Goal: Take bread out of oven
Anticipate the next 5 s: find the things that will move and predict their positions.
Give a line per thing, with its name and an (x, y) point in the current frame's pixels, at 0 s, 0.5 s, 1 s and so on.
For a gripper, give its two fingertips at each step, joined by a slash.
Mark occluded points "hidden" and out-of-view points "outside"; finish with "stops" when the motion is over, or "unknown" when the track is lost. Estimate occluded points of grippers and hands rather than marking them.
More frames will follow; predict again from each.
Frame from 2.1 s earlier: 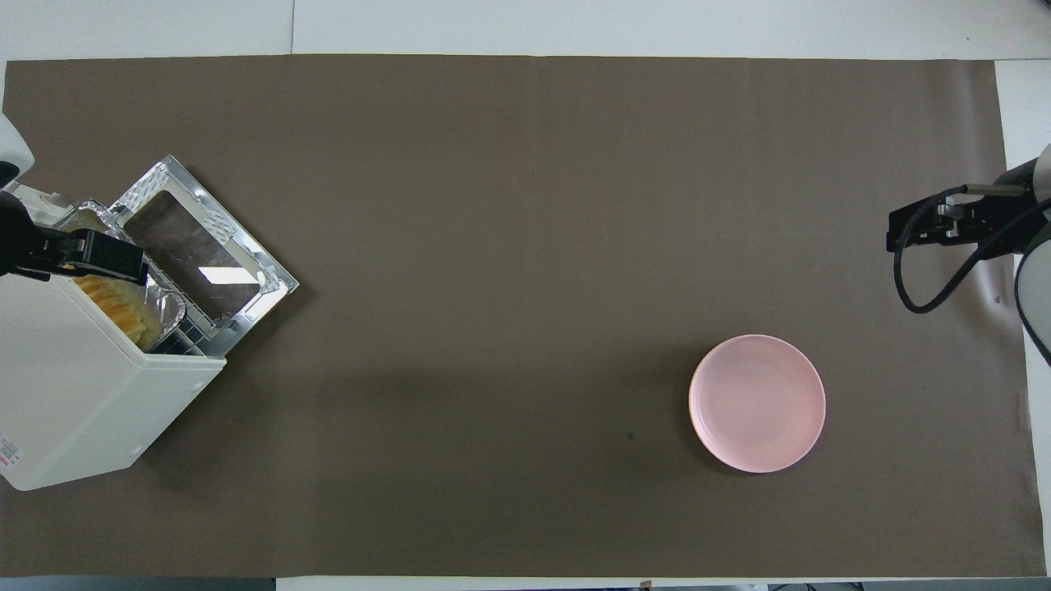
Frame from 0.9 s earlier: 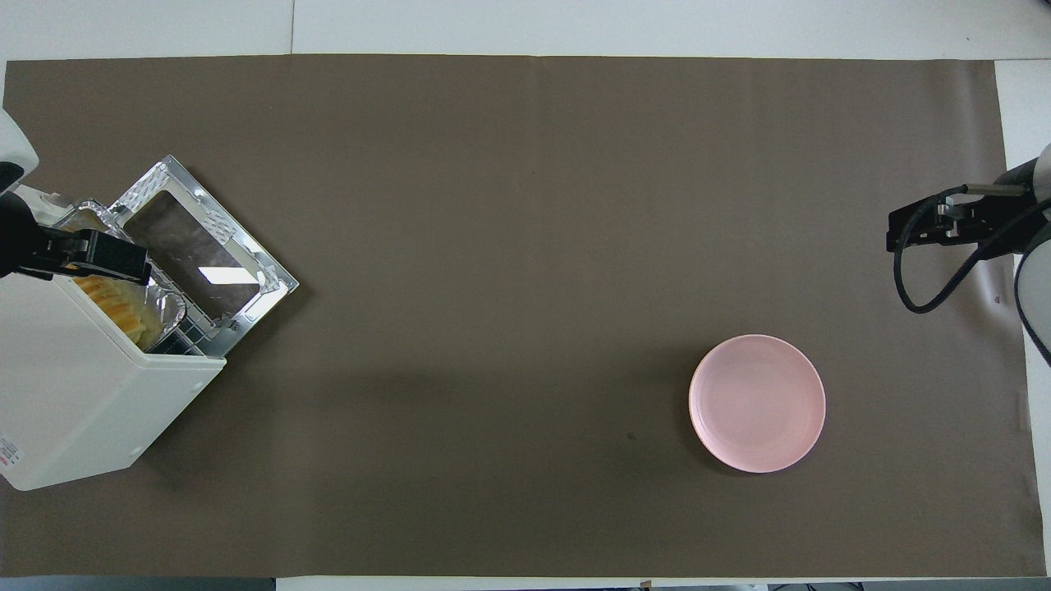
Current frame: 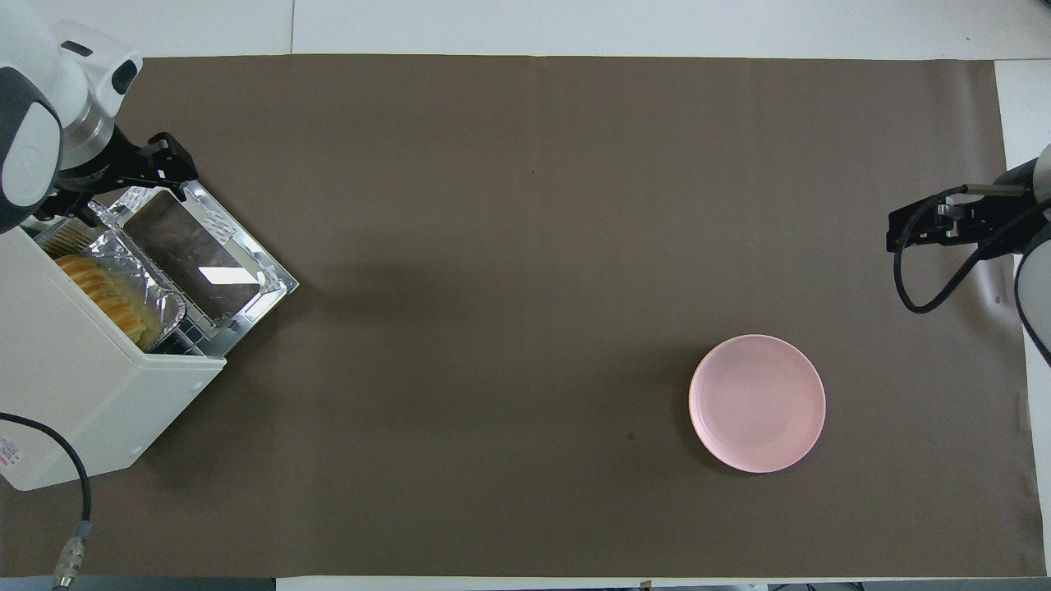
foil tray: (112, 289) (112, 289) (112, 289) (114, 287) (127, 274) (162, 248) (308, 222) (437, 229) (490, 247) (517, 271) (548, 304)
golden ridged bread roll: (102, 299) (102, 299) (102, 299) (104, 297) (115, 285) (150, 256) (294, 225) (423, 233) (477, 248) (503, 270) (532, 301)
robot's left gripper: (172, 195)/(88, 218) (181, 212)/(120, 250) (183, 236)/(127, 277) (184, 243)/(140, 278) (154, 259)/(153, 260) (189, 213)/(188, 214) (348, 192)/(347, 192) (492, 237)/(491, 237) (538, 263)/(537, 263) (593, 316)/(591, 316) (597, 323)/(596, 322)

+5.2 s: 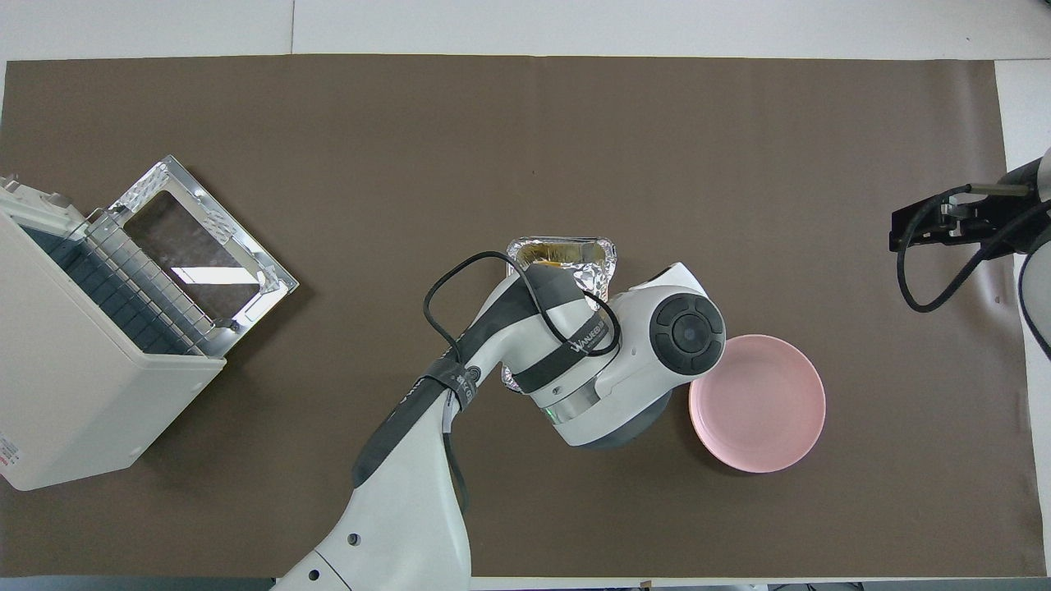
foil tray: (560, 317) (570, 325) (570, 325) (570, 325) (570, 325) (570, 325) (570, 325) (573, 313) (622, 267) (731, 220) (788, 225)
golden ridged bread roll: (544, 314) (552, 320) (552, 320) (552, 320) (552, 320) (552, 320) (552, 320) (556, 309) (602, 264) (705, 217) (760, 223)
robot's left gripper: (599, 324)/(598, 324) (607, 331)/(604, 331) (616, 308)/(569, 308) (551, 247)/(480, 250) (321, 202)/(236, 194) (201, 224)/(109, 215) (172, 277)/(80, 267) (146, 267)/(55, 261) (161, 266)/(71, 257) (164, 268)/(74, 268) (155, 261)/(65, 259)
robot's right gripper: (982, 248)/(895, 241) (973, 239)/(887, 237) (967, 236)/(881, 235) (884, 244)/(805, 249) (732, 271)/(664, 276) (656, 301)/(594, 297) (637, 337)/(581, 332) (617, 338)/(604, 337) (657, 271)/(656, 271) (795, 224)/(794, 224) (814, 247)/(813, 247)

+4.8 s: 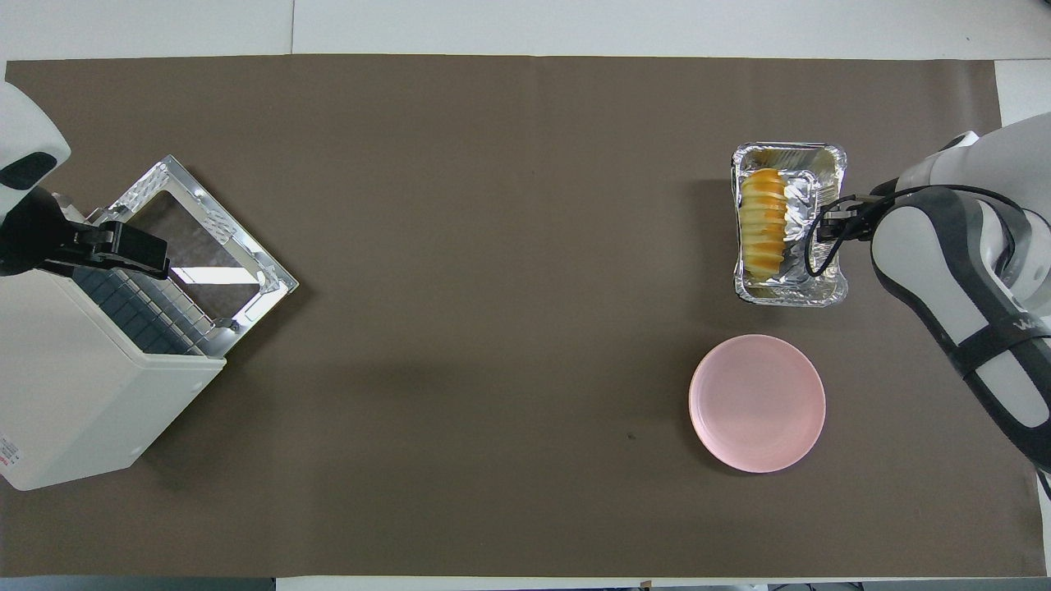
foil tray: (790, 223) (779, 240) (766, 252) stops
golden ridged bread roll: (762, 222) (752, 239) (741, 252) (735, 254) (734, 254) (734, 254) (735, 254) (740, 254) (751, 248) (789, 268) (805, 348)
robot's left gripper: (158, 267)/(68, 266) (143, 259)/(54, 259) (137, 259)/(47, 259) stops
robot's right gripper: (822, 237)/(821, 237) (806, 261)/(806, 261) (801, 264)/(800, 264) (804, 260)/(789, 259) (844, 220)/(786, 221) (789, 237)/(734, 236) (769, 251)/(723, 250) (749, 254)/(737, 253) (756, 246)/(752, 246) (811, 290)/(806, 290) (785, 390)/(780, 391)

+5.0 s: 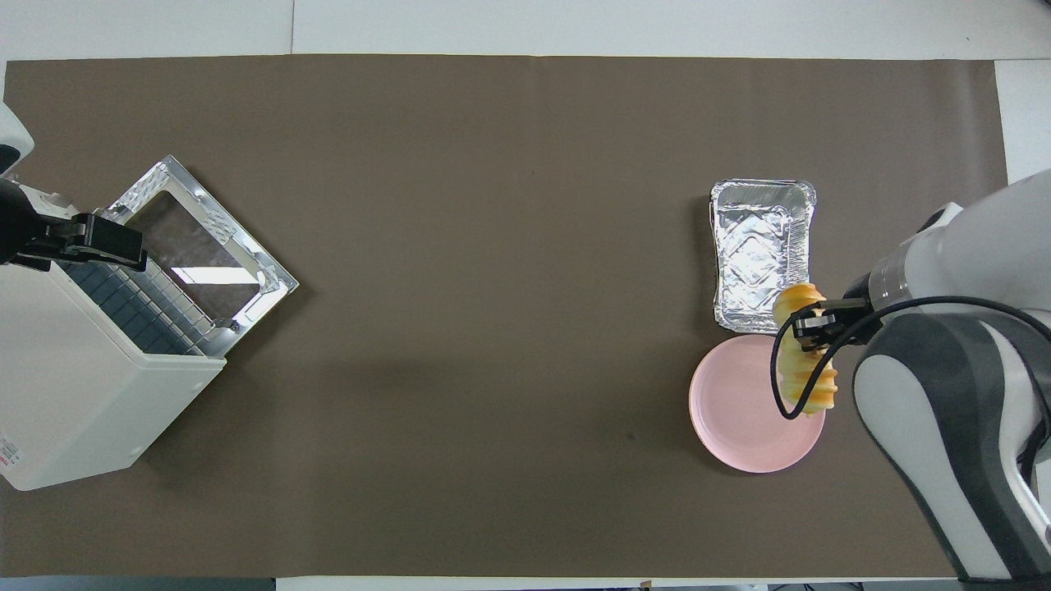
golden ridged bread roll: (805, 348) (763, 391) (750, 387) stops
robot's right gripper: (785, 390)/(780, 391) (763, 386)/(759, 386) (751, 387)/(746, 387) (769, 376)/(732, 379) (835, 324)/(764, 327) (938, 284)/(854, 282) (985, 260)/(894, 258) (1008, 262)/(917, 257) (1001, 272)/(910, 268) (1011, 281)/(921, 275) (1013, 280)/(923, 273)

